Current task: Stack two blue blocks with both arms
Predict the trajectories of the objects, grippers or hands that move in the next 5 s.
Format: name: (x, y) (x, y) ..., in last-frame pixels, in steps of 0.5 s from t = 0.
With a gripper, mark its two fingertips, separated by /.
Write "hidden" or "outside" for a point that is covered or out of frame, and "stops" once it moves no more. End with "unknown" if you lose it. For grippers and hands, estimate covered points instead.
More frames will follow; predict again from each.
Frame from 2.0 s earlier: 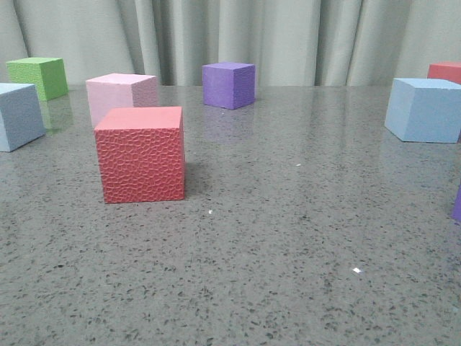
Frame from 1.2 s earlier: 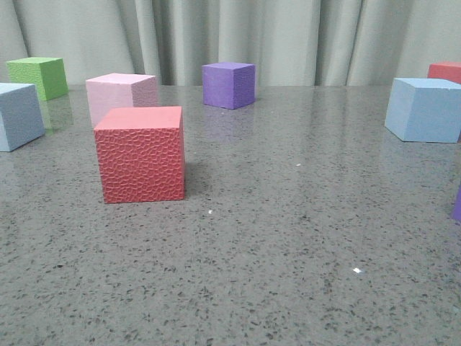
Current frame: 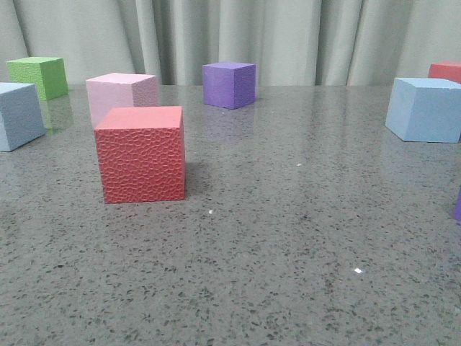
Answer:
light blue foam block: (424, 110) (424, 110) (424, 110) (424, 110) (424, 110) (424, 110) (424, 104) (391, 83) (332, 72) (297, 88) (262, 103)
robot's right gripper: outside outside outside outside (425, 29)/outside (403, 86)/(460, 94) (405, 97)/(450, 103) (374, 62)/(417, 69) (253, 59)/(294, 70) (235, 77)/(274, 89) (231, 76)/(276, 90)

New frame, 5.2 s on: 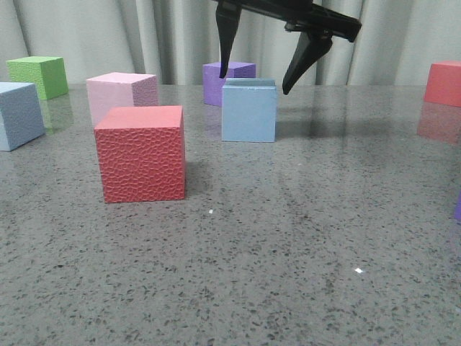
light blue foam block: (14, 116) (14, 116) (14, 116) (14, 116) (14, 116) (12, 115) (10, 115) (17, 85) (59, 17) (158, 9) (236, 31)
robot's left gripper: outside outside outside outside outside outside outside outside outside outside (215, 7)/outside
robot's right gripper: (230, 76)/(276, 90) (248, 11)/(295, 28) outside/(396, 9) outside outside outside outside outside outside outside outside

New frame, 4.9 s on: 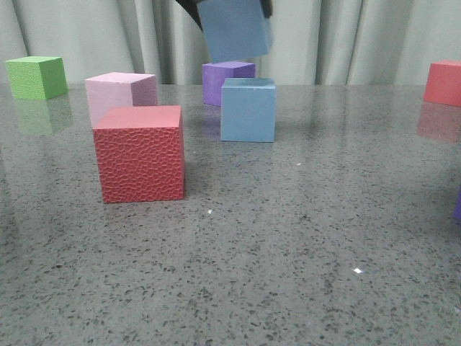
light blue foam block: (235, 29) (238, 40) (242, 49) (244, 54) (247, 55) stops
robot's left gripper: (209, 1)/outside (218, 14)/outside (220, 29)/(261, 15) (221, 29)/(268, 11) (218, 13)/outside outside outside outside outside outside outside

